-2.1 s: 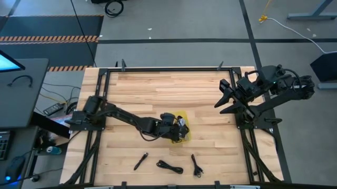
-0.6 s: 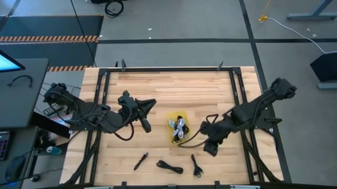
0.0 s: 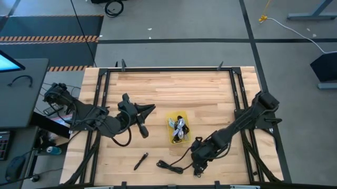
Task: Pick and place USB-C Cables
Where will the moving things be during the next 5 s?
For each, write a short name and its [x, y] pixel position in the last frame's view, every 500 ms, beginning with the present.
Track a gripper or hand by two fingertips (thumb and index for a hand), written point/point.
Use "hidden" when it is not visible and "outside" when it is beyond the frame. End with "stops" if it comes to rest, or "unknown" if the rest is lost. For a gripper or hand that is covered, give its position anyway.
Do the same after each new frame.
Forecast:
black cable with red tie: [197, 167] [197, 167] [198, 167] [197, 159] [190, 140] [184, 133] [182, 129] stops
robot's left gripper: [155, 105]/[156, 106] [154, 105]/[155, 107] [155, 105]/[155, 107] [154, 105]/[155, 107] [154, 105]/[155, 107] [154, 105]/[155, 107] [154, 105]/[155, 107] [154, 105]/[155, 107] [154, 105]/[155, 107] [154, 106]/[155, 107] [144, 114]/[145, 115]
robot's right gripper: [201, 167]/[206, 161] [193, 167]/[199, 161] [194, 165]/[198, 161] [198, 166]/[198, 166] [185, 130]/[186, 130] [182, 130]/[183, 130] [179, 124]/[179, 123] [182, 124]/[183, 124] [179, 126]/[182, 124] [174, 120]/[176, 118] [180, 105]/[181, 102]

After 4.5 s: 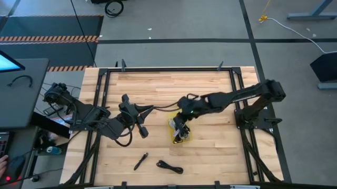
human hand: [0, 162]/[7, 155] [0, 165]/[8, 157] [0, 169]/[9, 160] [0, 172]/[10, 162] stops
robot's left gripper: [154, 106]/[155, 107] [144, 114]/[145, 115] [141, 135]/[142, 135] [138, 156]/[140, 157] [140, 158]/[143, 159] [149, 137]/[152, 138] [148, 109]/[151, 111] [142, 99]/[145, 101] stops
robot's right gripper: [174, 120]/[176, 118] [180, 105]/[181, 102] [185, 108]/[185, 105] [188, 107]/[188, 104] [193, 109]/[193, 105] [191, 118]/[192, 115] [184, 127]/[185, 124] [181, 131]/[183, 128] [179, 131]/[181, 127] [172, 128]/[172, 128] [180, 125]/[180, 125]

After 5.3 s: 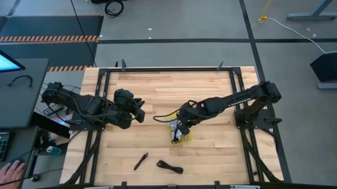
robot's left gripper: [142, 99]/[145, 101] [143, 101]/[145, 103] [143, 104]/[145, 107] [143, 105]/[145, 108] [138, 111]/[141, 114] [138, 139]/[140, 140] [146, 149]/[148, 149] [138, 153]/[140, 154] [139, 156]/[141, 157] [145, 150]/[147, 151] [139, 154]/[143, 158]
robot's right gripper: [184, 123]/[184, 123] [183, 125]/[183, 125] [181, 131]/[182, 130] [179, 131]/[182, 129] [173, 118]/[175, 115] [182, 94]/[183, 91] [188, 92]/[189, 88] [188, 92]/[189, 88] [189, 87]/[190, 84] stops

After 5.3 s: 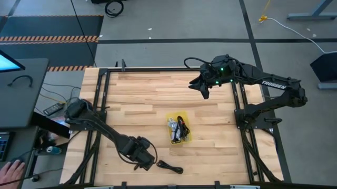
robot's left gripper: [138, 157]/[143, 161] [141, 159]/[145, 163] [142, 160]/[146, 163] [143, 163]/[148, 167] [144, 162]/[149, 166] [145, 162]/[150, 165] [145, 150]/[149, 155] [139, 155]/[144, 159] [140, 158]/[146, 161] [143, 161]/[147, 164] [141, 163]/[146, 166]

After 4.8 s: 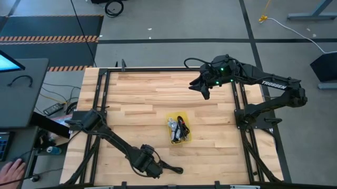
robot's left gripper: [141, 163]/[146, 166] [142, 162]/[147, 165] [143, 163]/[147, 166] [146, 161]/[146, 161] [165, 135]/[166, 135] [180, 126]/[180, 126] [183, 131]/[183, 131] [180, 129]/[181, 129] [181, 129]/[185, 130] [182, 118]/[187, 120] [158, 95]/[163, 98]
robot's right gripper: [189, 88]/[190, 85] [189, 88]/[190, 85] [189, 89]/[189, 85] [189, 89]/[189, 85] [191, 84]/[192, 81] [204, 72]/[205, 69] [210, 75]/[211, 71] [210, 76]/[211, 72] [210, 76]/[211, 72] [210, 79]/[210, 74] [207, 92]/[207, 88]

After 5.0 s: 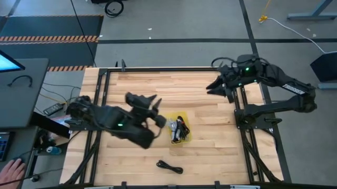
robot's left gripper: [158, 95]/[163, 98] [148, 96]/[152, 101] [148, 103]/[151, 108] [148, 105]/[151, 110] [148, 103]/[152, 108] [148, 112]/[150, 118] [150, 140]/[152, 145] [160, 153]/[159, 158] [158, 158]/[157, 162] [163, 163]/[161, 167] [163, 163]/[162, 167]
robot's right gripper: [207, 92]/[207, 88] [195, 130]/[194, 127] [188, 163]/[189, 160] [182, 168]/[183, 164] [183, 170]/[184, 166] [179, 156]/[180, 152] [193, 119]/[193, 115] [213, 103]/[211, 99] [211, 100]/[210, 96] [210, 101]/[209, 97] [211, 103]/[210, 99]

